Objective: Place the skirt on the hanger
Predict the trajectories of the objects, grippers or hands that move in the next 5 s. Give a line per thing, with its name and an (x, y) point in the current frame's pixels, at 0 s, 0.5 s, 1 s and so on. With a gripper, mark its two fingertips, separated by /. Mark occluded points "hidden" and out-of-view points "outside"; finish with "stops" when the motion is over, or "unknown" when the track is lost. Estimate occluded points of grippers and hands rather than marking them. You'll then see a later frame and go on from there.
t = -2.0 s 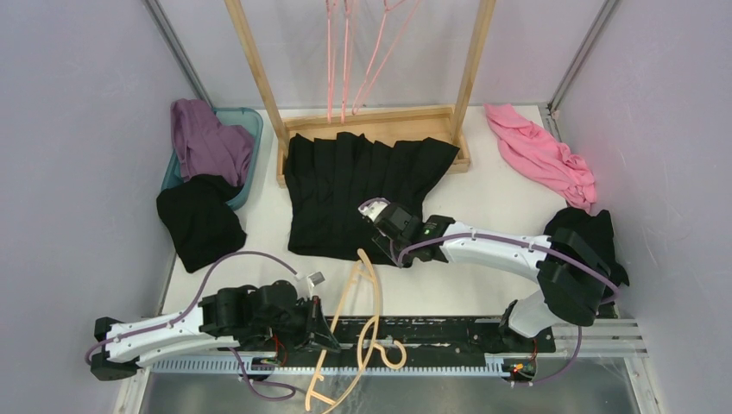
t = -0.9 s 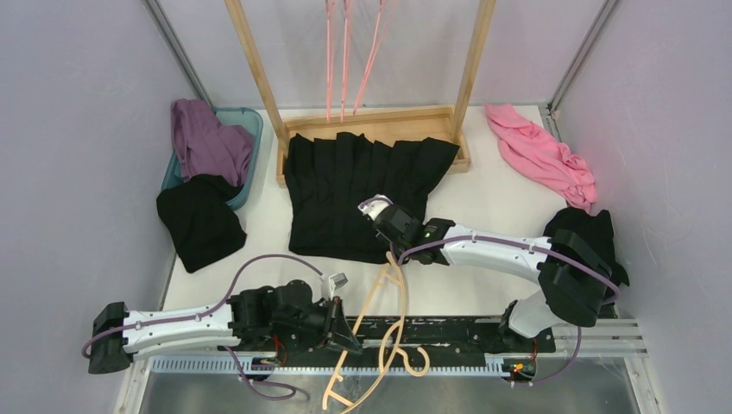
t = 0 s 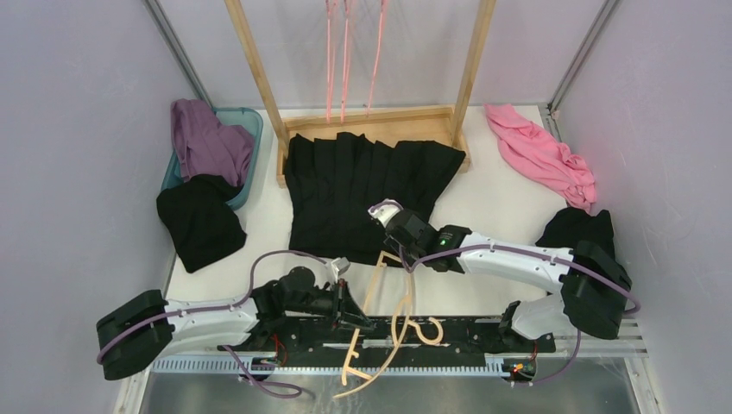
black pleated skirt: (365, 196) (368, 196) (370, 197) (375, 197) (380, 198) (382, 199) (384, 199) (386, 199) (389, 199) stops
beige plastic hanger: (388, 324) (392, 308) (393, 291) (397, 279) (402, 270) (404, 266) (406, 261) (409, 256) (412, 250) stops
left gripper: (375, 325)/(371, 329) (382, 308)/(379, 312) (383, 292)/(381, 296) (389, 279)/(387, 284) (398, 272)/(395, 276) (399, 268)/(396, 273) (400, 265)/(396, 269) (401, 259)/(397, 263) (404, 253)/(400, 257) (406, 249)/(401, 254) (405, 247)/(399, 250)
right gripper: (388, 246)/(398, 260) (390, 247)/(401, 261) (391, 248)/(401, 262) (392, 249)/(402, 263) (392, 250)/(403, 265) (392, 251)/(405, 268) (397, 242)/(410, 265) (406, 232)/(418, 260) stops

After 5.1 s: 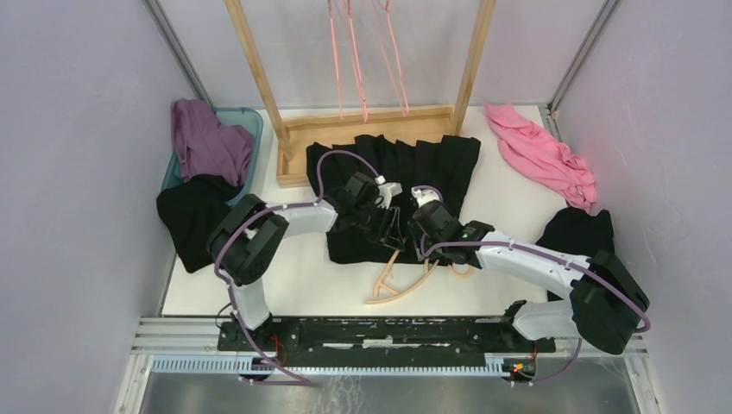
left gripper: (405, 246)/(398, 249) (384, 243)/(373, 247) (372, 246)/(361, 252) (361, 249)/(351, 258) (359, 248)/(350, 258) (362, 246)/(353, 256) (365, 245)/(356, 257) (366, 247)/(358, 259) (365, 248)/(357, 260) (363, 251)/(355, 262) (363, 256)/(356, 265)
right gripper: (411, 233)/(419, 260) (394, 246)/(406, 274) (393, 248)/(405, 277) (394, 247)/(406, 277) (396, 248)/(408, 278) (396, 253)/(408, 282) (388, 270)/(404, 296) (377, 286)/(401, 309) (371, 284)/(397, 306) (368, 282)/(393, 303) (367, 272)/(388, 292)

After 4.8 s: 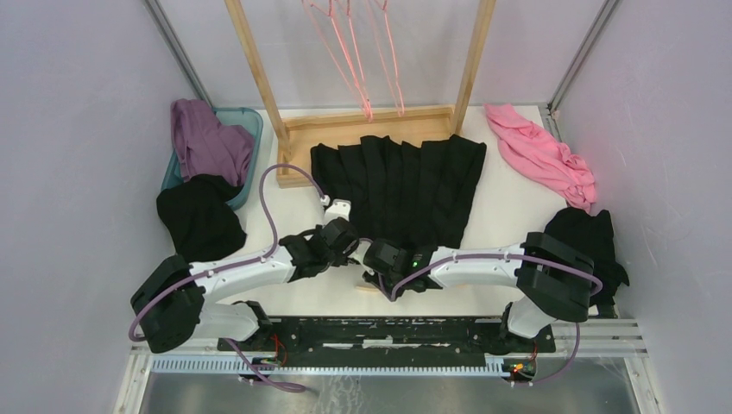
left gripper: (361, 254)/(353, 263) (365, 260)/(359, 268) (367, 257)/(362, 266) (369, 255)/(365, 264) (371, 254)/(366, 264) (367, 256)/(362, 265) (360, 258)/(355, 267) (357, 261)/(352, 269) (375, 266)/(369, 274) (388, 274)/(382, 283) (392, 283)/(387, 293)
right gripper: (366, 277)/(389, 297) (368, 265)/(386, 284) (367, 256)/(383, 276) (366, 247)/(381, 269) (368, 248)/(382, 271) (370, 245)/(383, 268) (371, 239)/(382, 263) (370, 233)/(380, 256) (362, 221)/(371, 240) (352, 220)/(363, 237) (344, 228)/(356, 244)

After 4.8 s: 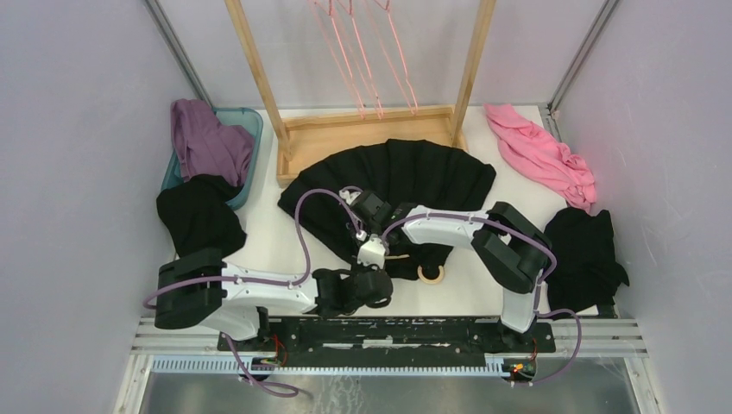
black pleated skirt: (391, 202) (377, 209) (363, 216) (354, 220) stops
beige plastic hanger: (412, 244) (402, 247) (393, 250) (386, 252) stops
left gripper: (392, 282)/(388, 292) (391, 286)/(386, 295) (390, 289)/(385, 298) (386, 289)/(381, 299) (377, 283)/(372, 297) (369, 278)/(363, 295) (357, 276)/(352, 294) (341, 276)/(340, 295) (338, 276)/(336, 295) (348, 279)/(347, 296) (354, 279)/(351, 291)
right gripper: (347, 226)/(358, 241) (338, 232)/(351, 250) (329, 238)/(345, 260) (329, 244)/(345, 267) (343, 250)/(358, 272) (357, 256)/(370, 278) (361, 275)/(375, 290) (354, 303)/(371, 308) (341, 297)/(357, 306) (346, 285)/(362, 299) (361, 261)/(374, 279)

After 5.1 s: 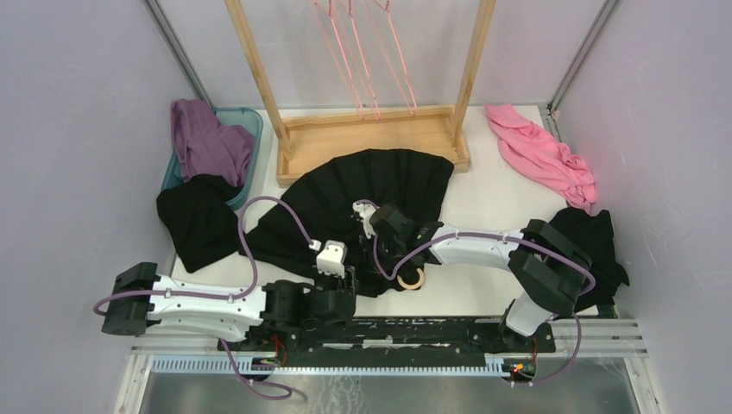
black pleated skirt: (355, 218) (356, 218) (359, 217) (362, 215) (369, 215) stops
beige plastic hanger: (388, 254) (389, 254) (393, 254) (397, 254) (407, 254) stops
left gripper: (356, 278)/(351, 289) (376, 284)/(368, 289) (381, 279)/(374, 289) (386, 275)/(380, 288) (390, 268)/(386, 284) (388, 271)/(386, 283) (383, 274)/(380, 284) stops
right gripper: (366, 254)/(377, 272) (368, 248)/(380, 266) (373, 243)/(384, 262) (377, 238)/(387, 257) (392, 224)/(401, 254) (433, 217)/(437, 251) (443, 218)/(445, 247) (443, 219)/(444, 242) (444, 214)/(445, 233) (450, 199)/(447, 221) (455, 188)/(450, 211)

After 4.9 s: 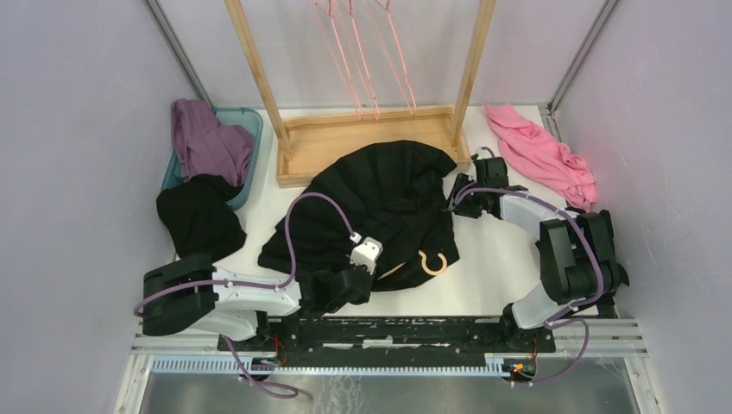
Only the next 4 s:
left gripper: (377, 278)/(374, 287) (398, 278)/(392, 296) (413, 274)/(401, 300) (420, 269)/(403, 299) (422, 265)/(403, 296) (424, 262)/(404, 292) (426, 260)/(404, 288) (428, 258)/(405, 285) (429, 256)/(406, 281)
right gripper: (454, 186)/(450, 209) (464, 197)/(453, 226) (467, 204)/(450, 236) stops

